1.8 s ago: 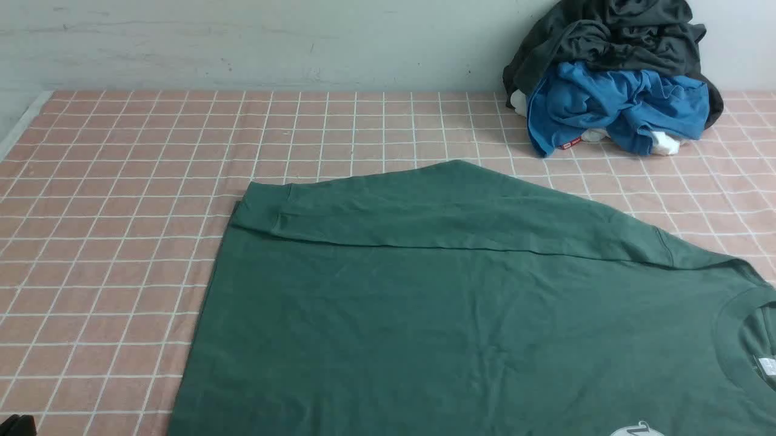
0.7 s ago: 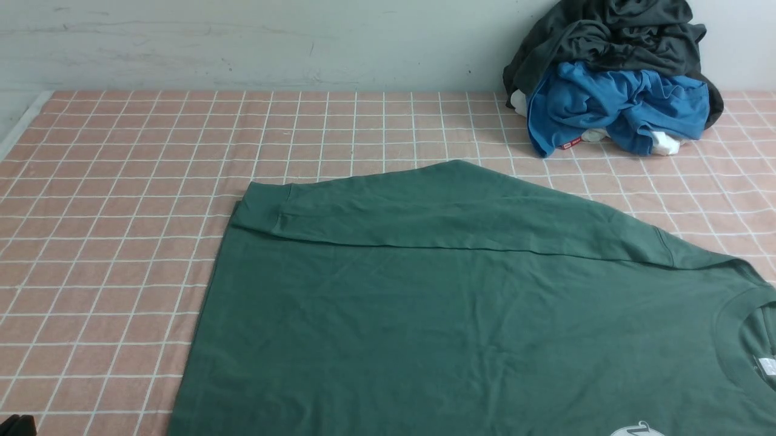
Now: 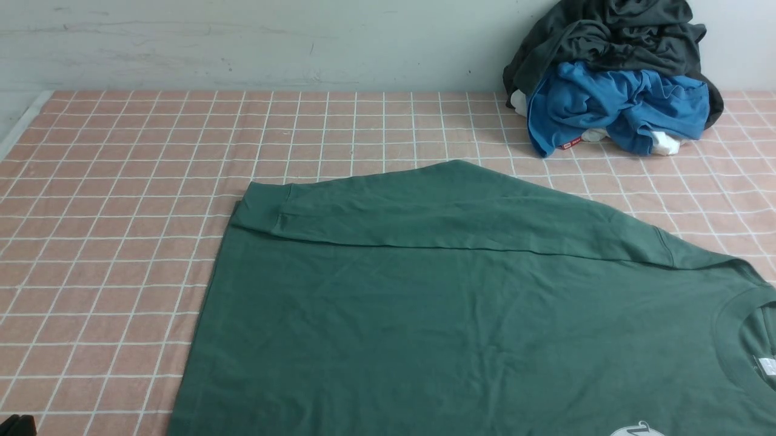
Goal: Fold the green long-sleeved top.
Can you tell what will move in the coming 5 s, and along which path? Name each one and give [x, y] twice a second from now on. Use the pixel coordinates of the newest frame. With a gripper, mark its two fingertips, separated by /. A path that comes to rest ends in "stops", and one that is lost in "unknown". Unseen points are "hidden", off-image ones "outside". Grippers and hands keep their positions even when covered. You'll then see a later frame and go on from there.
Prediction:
robot's left gripper: [28, 432]/[28, 432] [28, 432]/[28, 432] [39, 429]/[39, 429] [88, 403]/[88, 403] [108, 397]/[108, 397] [56, 415]/[57, 415] outside outside outside [251, 313]/[253, 316] [252, 293]/[262, 303]

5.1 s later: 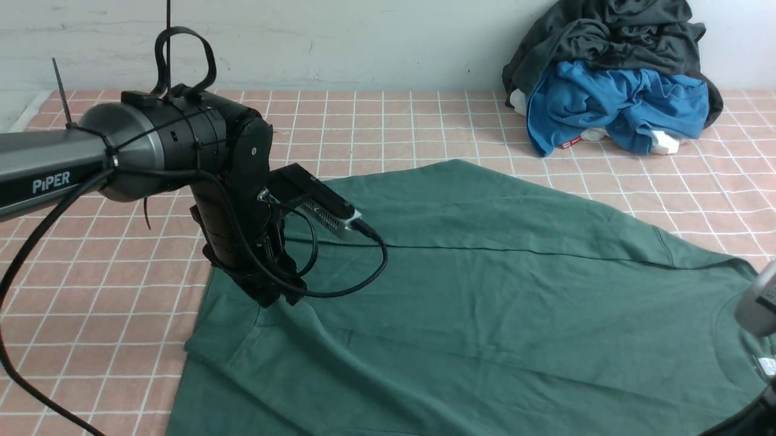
green long-sleeved top: [468, 321] [468, 321] [468, 321] [468, 321] [468, 322] [468, 327] [466, 335] stops
robot's left gripper: [249, 283]/[267, 300] [226, 219]/[262, 238] [237, 206]/[274, 217] [263, 224]/[294, 234] [275, 226]/[277, 227] [260, 215]/[262, 215] [219, 325]/[221, 326] [223, 380]/[233, 384] [220, 406]/outside outside outside
robot's right gripper: outside [691, 410]/[691, 410] [671, 385]/[671, 385] [671, 384]/[671, 384] [671, 384]/[671, 384] [675, 383]/[675, 383] [675, 414]/[675, 414] [706, 424]/[706, 424] outside outside outside

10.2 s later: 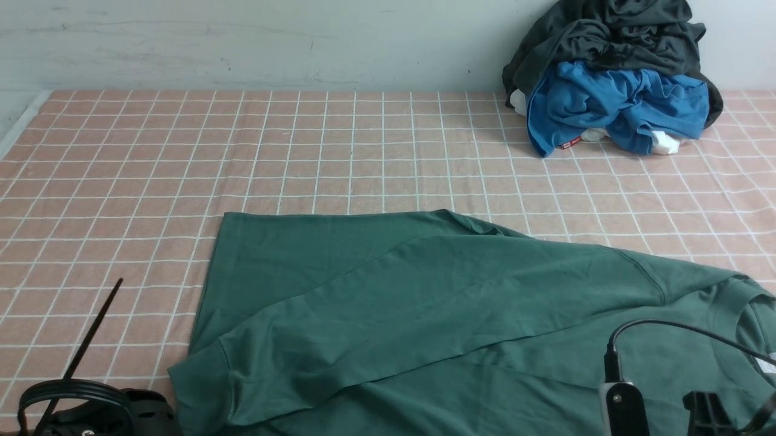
green long-sleeved top: [461, 339] [461, 339] [455, 334] [442, 317] [432, 292] [438, 293] [444, 294] [449, 296] [449, 295] [451, 294] [458, 293]
robot's left gripper: outside outside outside [207, 273]/[208, 274] [220, 204]/[221, 205] [231, 201]/[242, 209] [259, 213]/[265, 217] [263, 325]/[263, 325] [267, 326]/[267, 326] [269, 321]/[269, 321] [260, 317]/[260, 317]
robot's right gripper: outside outside outside/[694, 433] [617, 254]/[618, 252] [580, 216]/[581, 214] [580, 215]/[592, 203] [613, 136]/[641, 125] [700, 322]/[736, 310] [693, 357]/[730, 345] [741, 276]/[745, 275] [762, 246]/[765, 245]

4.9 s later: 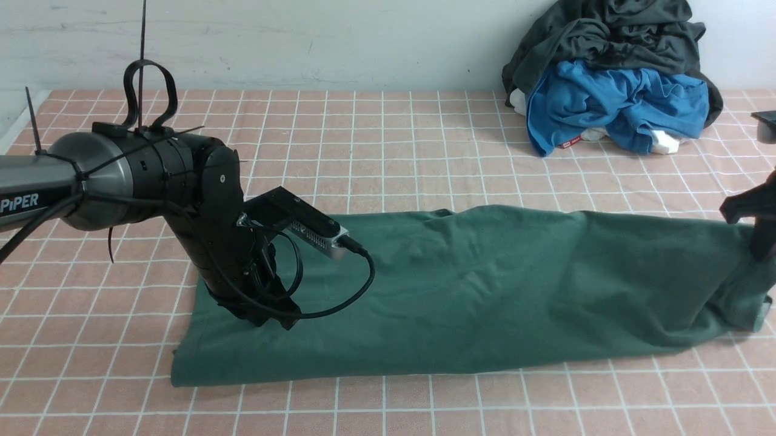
green long-sleeved top: [458, 292] [456, 297] [456, 297] [456, 297] [464, 294] [486, 288] [507, 281] [486, 296] [480, 300] stops
robot's left gripper: [264, 318]/[264, 318] [255, 315]/[255, 315] [259, 316]/[259, 316] [262, 316]/[262, 316] [262, 316]/[262, 316] [238, 277]/[238, 277] [171, 182]/[171, 182] [171, 186]/[171, 186] [173, 191]/[173, 191] [127, 224]/[127, 224] [34, 356]/[34, 356]
robot's right gripper: [763, 254]/[767, 254] [731, 223]/[759, 221] [772, 270]/outside [731, 306]/outside [739, 306]/[755, 309] outside [602, 118]/[607, 116] [389, 255]/[395, 254] [389, 223]/[426, 204] [416, 225]/[445, 209] [539, 157]/[543, 154]

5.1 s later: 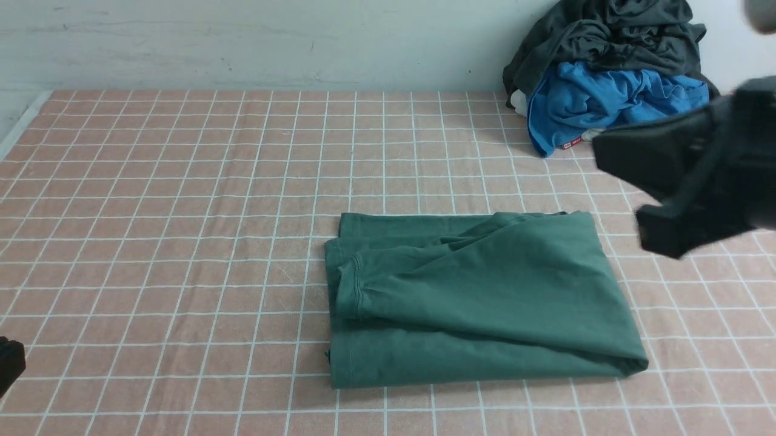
robot's left gripper: [14, 356]/[14, 356] [11, 362]/[11, 362] [11, 362]/[11, 362] [11, 362]/[11, 362] [11, 362]/[11, 362] [11, 367]/[11, 367] [12, 369]/[12, 369] [12, 369]/[12, 369] [7, 332]/[7, 332] outside outside
robot's right gripper: [612, 144]/[612, 143] outside outside outside outside outside stops

